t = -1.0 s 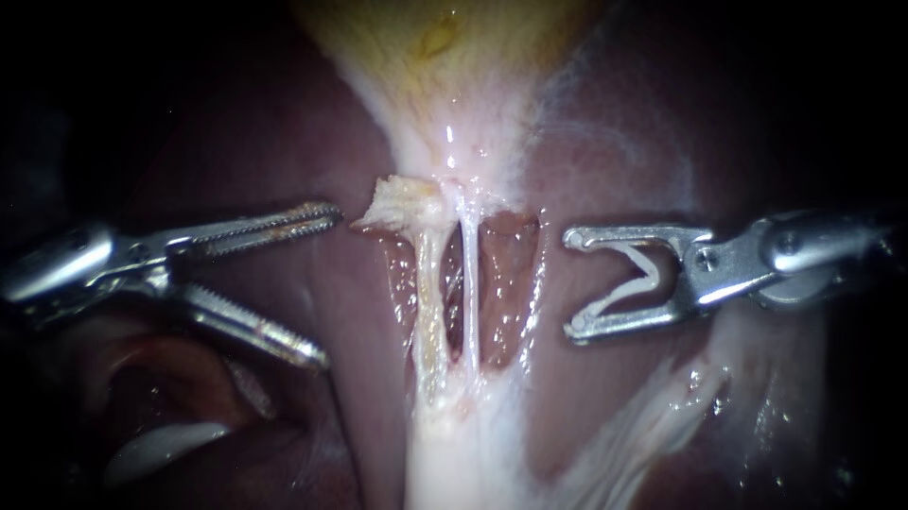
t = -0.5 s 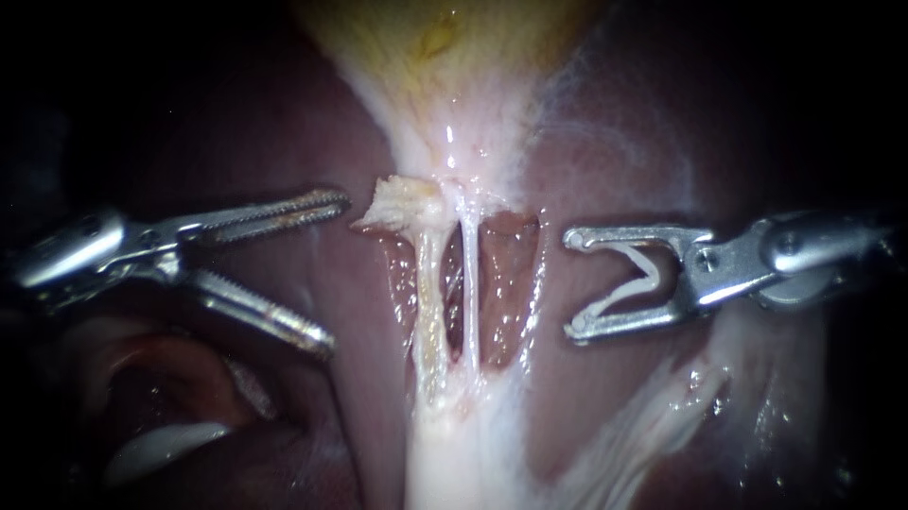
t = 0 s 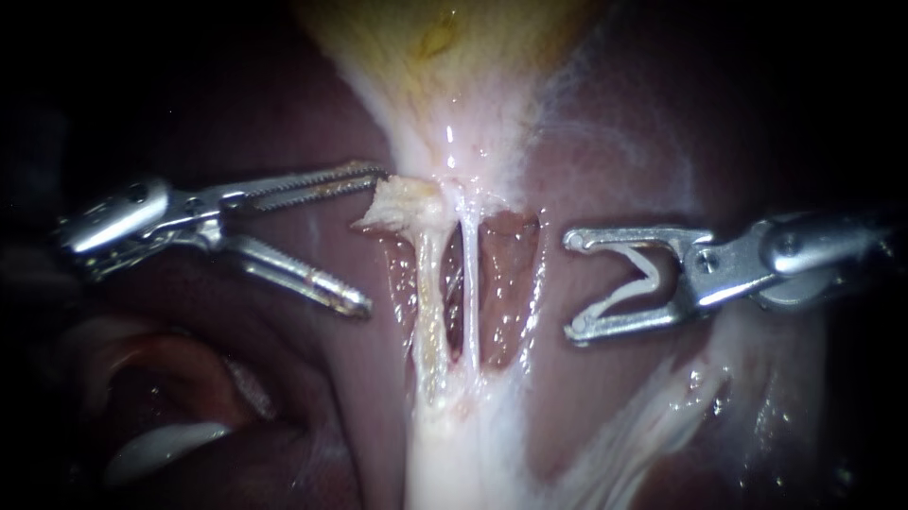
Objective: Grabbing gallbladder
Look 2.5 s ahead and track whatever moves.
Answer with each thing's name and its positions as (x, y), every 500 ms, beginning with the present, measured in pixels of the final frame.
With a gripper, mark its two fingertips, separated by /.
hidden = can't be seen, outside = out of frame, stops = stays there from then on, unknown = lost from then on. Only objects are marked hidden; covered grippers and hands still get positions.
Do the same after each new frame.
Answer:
left gripper: (383, 174)/(370, 310) (409, 166)/(403, 289) (426, 190)/(420, 228) (400, 213)/(399, 231) (381, 205)/(378, 222) (369, 201)/(366, 217)

